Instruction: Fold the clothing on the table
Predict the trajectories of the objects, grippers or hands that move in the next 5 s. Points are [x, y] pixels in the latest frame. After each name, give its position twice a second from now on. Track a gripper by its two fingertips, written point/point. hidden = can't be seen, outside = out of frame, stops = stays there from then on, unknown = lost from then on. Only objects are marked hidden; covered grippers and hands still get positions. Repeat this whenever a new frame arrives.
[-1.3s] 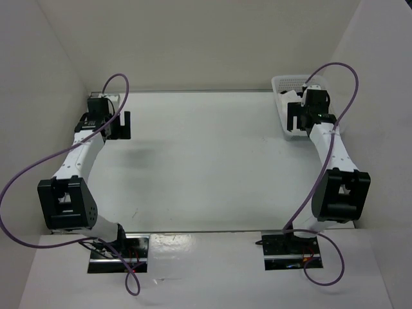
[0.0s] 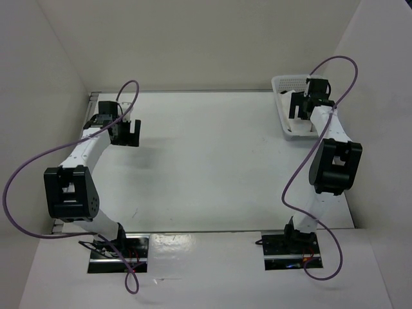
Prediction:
white pleated skirt: [300, 112] [302, 108] [304, 105] [298, 101] [228, 134] [182, 173] [178, 180] [178, 180] [170, 171] [162, 162] [155, 154]
robot's left gripper: [118, 142]/[138, 144] [121, 146]/[141, 147] [123, 146]/[142, 148] [129, 140]/[148, 143] [132, 134]/[151, 139] [130, 144]/[150, 150] [143, 151]/[161, 159] [164, 165]/[171, 170] [159, 160]/[159, 160] [139, 140]/[142, 140] [148, 150]/[164, 163]
robot's right gripper: [294, 116]/[315, 118] [296, 122]/[310, 122] [303, 123]/[303, 123] [306, 73]/[306, 73] [242, 94]/[242, 94] [204, 177]/[206, 166] [213, 180]/[217, 168] [221, 174]/[228, 164] [223, 170]/[232, 160] [224, 167]/[233, 158] [223, 164]/[232, 154]

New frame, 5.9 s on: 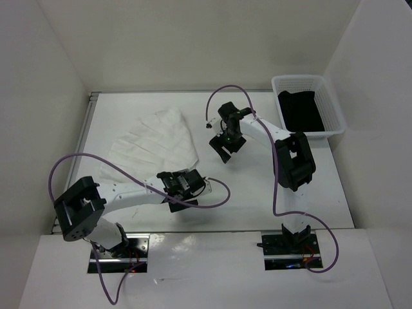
white pleated skirt: [155, 154] [155, 154] [153, 141] [160, 139] [159, 138] [159, 138] [159, 138] [159, 136] [158, 131] [161, 127] [181, 132]
robot's left gripper: [169, 182]/[174, 202] [174, 181]/[179, 199] [175, 172]/[176, 174] [195, 114]/[196, 116] [178, 154]/[187, 173] [176, 160]/[185, 178] [184, 165]/[192, 182] [181, 156]/[188, 171] [183, 163]/[183, 163] [191, 144]/[191, 144] [205, 108]/[205, 108]
robot's right gripper: [225, 162]/[235, 152] [225, 163]/[235, 152] [226, 162]/[236, 152] [229, 157]/[240, 148] [245, 146]/[258, 139] stops

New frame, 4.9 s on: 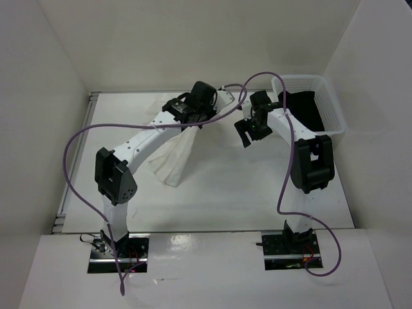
white pleated skirt: [175, 135] [192, 126] [165, 133] [137, 140] [147, 149] [159, 158] [171, 168] [170, 169] [170, 170] [169, 173] [168, 174]
robot's left gripper: [202, 117]/[202, 117] [192, 86]/[192, 86] [142, 100]/[142, 100] [141, 132]/[141, 132] [186, 115]/[186, 115] [160, 125]/[160, 125] [144, 157]/[144, 157] [141, 160]/[141, 160] [140, 164]/[140, 164] stops
robot's right gripper: [245, 146]/[259, 139] [244, 146]/[258, 139] [243, 146]/[257, 140] [240, 146]/[253, 140] [241, 149]/[254, 143] [242, 150]/[255, 143] [230, 147]/[242, 140] [207, 146]/[216, 139] [193, 132]/[201, 127] [183, 135]/[190, 130] [185, 137]/[185, 137]

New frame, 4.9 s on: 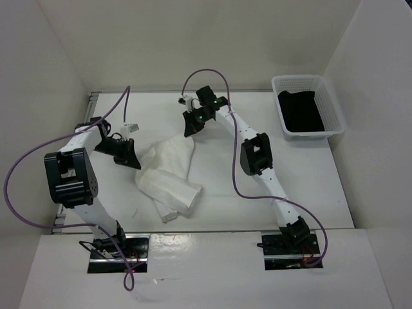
white pleated skirt: [168, 176] [169, 166] [172, 166] [176, 165] [179, 165] [180, 164] [179, 132] [192, 121] [194, 153] [198, 158] [199, 154]
robot's left gripper: [141, 167]/[141, 167] [137, 147]/[138, 147] [143, 148]/[155, 149] [151, 143]/[161, 142] [156, 137]/[162, 136] [163, 141]/[163, 141] [159, 100]/[159, 100] [164, 95]/[164, 95] [164, 130]/[165, 130] [164, 140]/[164, 140] [163, 132]/[163, 133]
robot's right gripper: [185, 136]/[185, 136] [196, 128]/[196, 128] [201, 128]/[201, 128] [203, 133]/[203, 133] [204, 135]/[204, 135] [206, 134]/[206, 134] [225, 105]/[225, 105] [233, 93]/[233, 93] [232, 113]/[232, 113] [231, 119]/[231, 119] [233, 115]/[233, 115]

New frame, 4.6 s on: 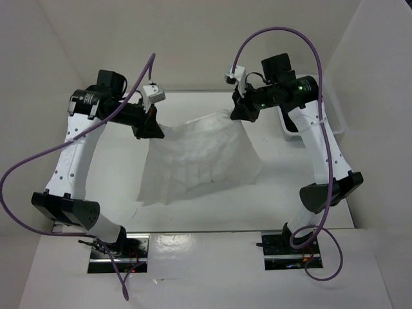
white pleated skirt: [198, 158] [199, 153] [197, 169] [193, 173] [190, 162] [191, 164] [191, 164] [191, 164] [191, 164] [193, 166] [195, 169]
robot's left gripper: [164, 135]/[165, 136] [160, 137]/[161, 137] [158, 145]/[158, 145] [164, 136]/[164, 136] [153, 119]/[166, 125] [146, 117]/[164, 121] [149, 140]/[164, 142] [156, 132]/[168, 133] [160, 131]/[165, 131] [164, 137]/[165, 137] [163, 141]/[164, 141]
robot's right gripper: [231, 116]/[231, 116] [235, 118]/[235, 118] [232, 126]/[232, 126] [222, 126]/[222, 126] [220, 116]/[229, 110] [230, 115]/[244, 108] [231, 137]/[245, 129] [226, 138]/[239, 131] [226, 137]/[239, 129] [226, 136]/[240, 129] [234, 139]/[245, 137]

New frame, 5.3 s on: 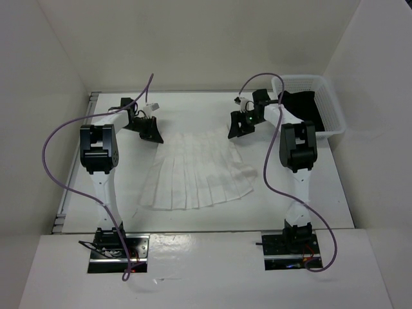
white pleated skirt: [196, 171] [196, 171] [196, 171] [194, 171] [200, 144] [202, 131] [206, 160] [208, 171] [207, 156] [207, 151] [207, 151]
robot's left gripper: [163, 142]/[163, 142] [162, 143]/[162, 143] [162, 143]/[163, 143] [162, 142]/[162, 142] [163, 112]/[163, 112] [155, 101]/[155, 101] [153, 125]/[153, 125] [169, 138]/[169, 138] [156, 110]/[170, 115] [173, 127]/[187, 132] [175, 134]/[189, 141]
robot's right gripper: [228, 138]/[237, 136] [225, 132]/[232, 131] [223, 132]/[227, 131] [222, 134]/[222, 134] [238, 106]/[238, 106] [248, 98]/[248, 98] [253, 123]/[253, 123] [242, 132]/[242, 132] [236, 110]/[246, 107] [235, 119]/[250, 113] [236, 127]/[252, 120]

